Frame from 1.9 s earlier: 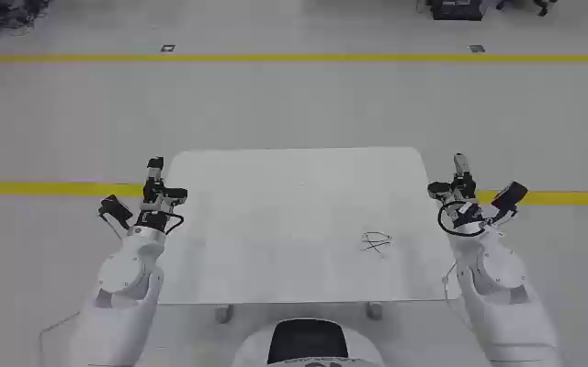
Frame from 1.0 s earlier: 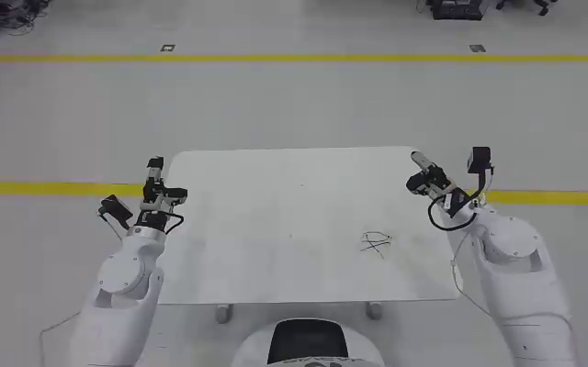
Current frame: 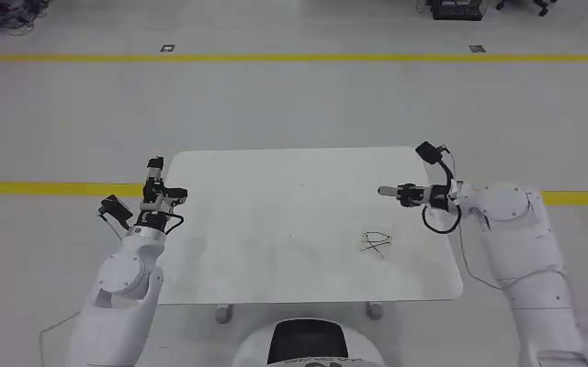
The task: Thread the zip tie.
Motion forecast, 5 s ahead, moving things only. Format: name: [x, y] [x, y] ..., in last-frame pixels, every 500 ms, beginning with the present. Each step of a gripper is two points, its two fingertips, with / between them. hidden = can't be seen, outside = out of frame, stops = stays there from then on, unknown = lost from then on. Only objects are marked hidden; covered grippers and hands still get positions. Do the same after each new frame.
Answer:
robot's right gripper: [378, 190]/[401, 195] [366, 210]/[393, 208] [364, 231]/[396, 215] [358, 240]/[387, 222] [355, 243]/[383, 225] [353, 246]/[381, 228] [353, 246]/[381, 228] [352, 245]/[382, 227] [356, 246]/[389, 225] [359, 247]/[388, 229] [369, 244]/[377, 238]

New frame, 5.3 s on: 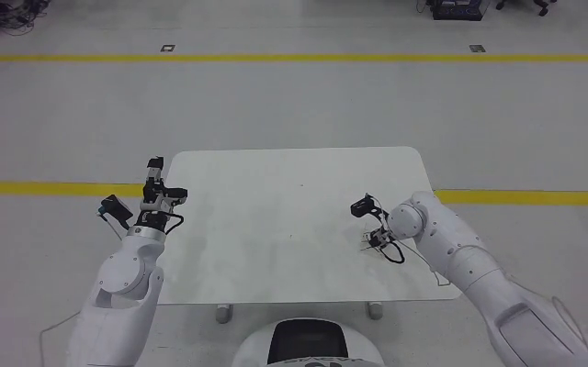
black zip tie: [374, 247] [374, 247] [374, 247] [374, 247] [374, 239] [375, 235] [364, 233] [351, 231] [343, 229] [338, 229] [337, 230]
robot's right gripper: [368, 246]/[374, 242] [368, 245]/[371, 243] [367, 246]/[372, 243] [368, 244]/[369, 243] [368, 236]/[369, 236] [370, 229]/[370, 229] [365, 230]/[366, 230] [341, 225]/[342, 225] [341, 224]/[342, 224] [337, 220]/[337, 220] [337, 224]/[337, 224]

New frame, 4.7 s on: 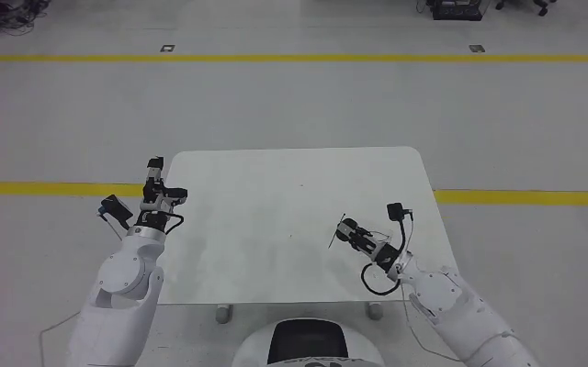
black zip tie: [336, 230] [337, 230] [342, 228] [347, 226] [351, 224] [351, 223] [349, 225] [346, 225] [342, 225] [338, 225] [336, 226]
robot's left gripper: [178, 191]/[156, 159] [178, 191]/[156, 159] [178, 191]/[156, 159] [178, 191]/[156, 159] [211, 193]/[199, 163] [230, 197]/[218, 165] [270, 206]/[270, 173] [294, 217]/[298, 184] [311, 230]/[317, 199] [317, 241]/[325, 211] [328, 249]/[332, 217]
robot's right gripper: [337, 223]/[337, 223] [338, 224]/[338, 224] [353, 217]/[353, 217] [353, 217]/[353, 217] [353, 217]/[353, 217] [352, 216]/[352, 216] [352, 219]/[352, 219] [349, 218]/[349, 218] [346, 218]/[346, 218] [342, 218]/[342, 218] [339, 217]/[339, 218]

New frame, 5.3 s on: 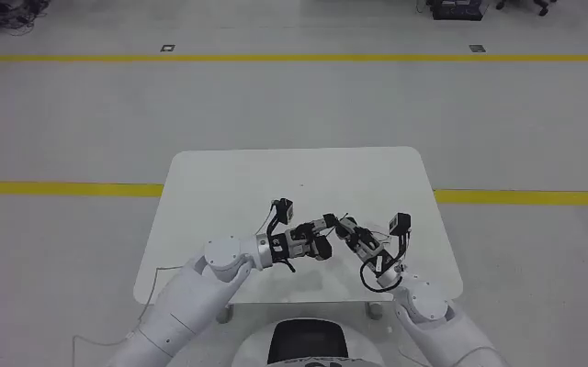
black zip tie: [336, 226] [337, 228] [338, 230] [338, 231] [337, 232] [330, 235] [326, 246] [321, 257] [325, 262] [331, 265] [334, 266]
robot's left gripper: [328, 248]/[334, 218] [332, 244]/[336, 226] [336, 243]/[340, 229] [336, 238]/[337, 235] [336, 237]/[336, 236] [329, 237]/[329, 237] [321, 241]/[321, 240] [319, 264]/[319, 264] [327, 274]/[327, 274] [333, 272]/[333, 272] [334, 268]/[334, 268]
robot's right gripper: [339, 218]/[339, 218] [341, 220]/[341, 221] [343, 222]/[343, 222] [343, 223]/[343, 223] [341, 223]/[341, 223] [349, 217]/[343, 227] [359, 216]/[347, 241] [370, 232]/[353, 262] [369, 241]/[349, 274] stops

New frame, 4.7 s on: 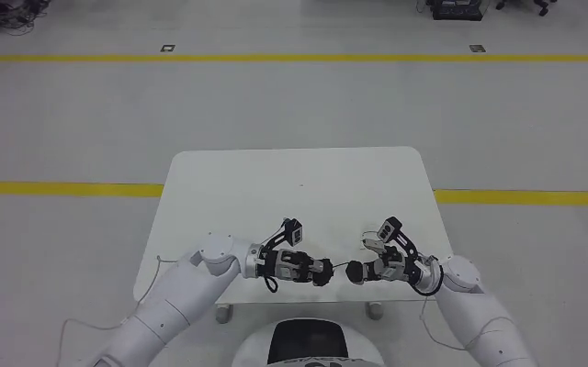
black zip tie: [334, 266] [334, 266] [334, 266] [334, 267] [335, 268] [336, 268] [337, 267] [336, 270] [338, 266] [342, 255] [341, 250]
robot's left gripper: [333, 271]/[333, 271] [334, 269]/[334, 269] [333, 269]/[333, 269] [332, 271]/[332, 271] [333, 273]/[333, 272] [333, 273]/[333, 273] [333, 273]/[333, 273] [327, 273]/[327, 254] [319, 277]/[319, 243] [336, 260]/[333, 231] [336, 260]/[340, 233]
robot's right gripper: [366, 239]/[346, 273] [369, 239]/[347, 274] [358, 246]/[346, 264] [355, 252]/[349, 261] [353, 259]/[353, 260] [356, 259]/[352, 264] [356, 261]/[355, 261] [355, 261]/[354, 261] [352, 261]/[351, 262] [360, 248]/[359, 249] [358, 240]/[358, 240]

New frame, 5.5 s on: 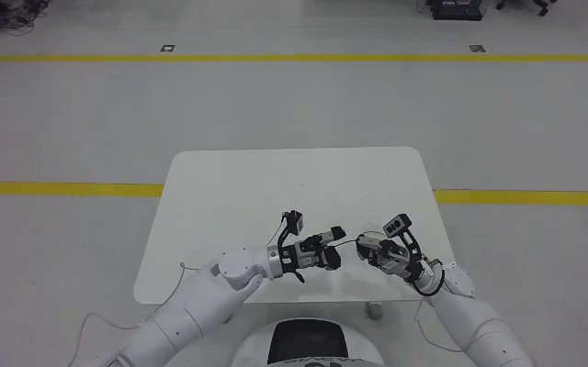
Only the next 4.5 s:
robot's left gripper: [337, 258]/[341, 230] [340, 262]/[342, 233] [341, 263]/[344, 235] [341, 262]/[343, 234] [341, 262]/[343, 234] [344, 257]/[346, 237] stops
robot's right gripper: [356, 239]/[356, 239] [353, 240]/[352, 240] [351, 240]/[350, 240] [353, 241]/[352, 241] [351, 242]/[350, 242] [349, 244]/[349, 245] [350, 246]/[350, 247] [350, 245]/[350, 245] [350, 251]/[350, 252] [347, 251]/[347, 252]

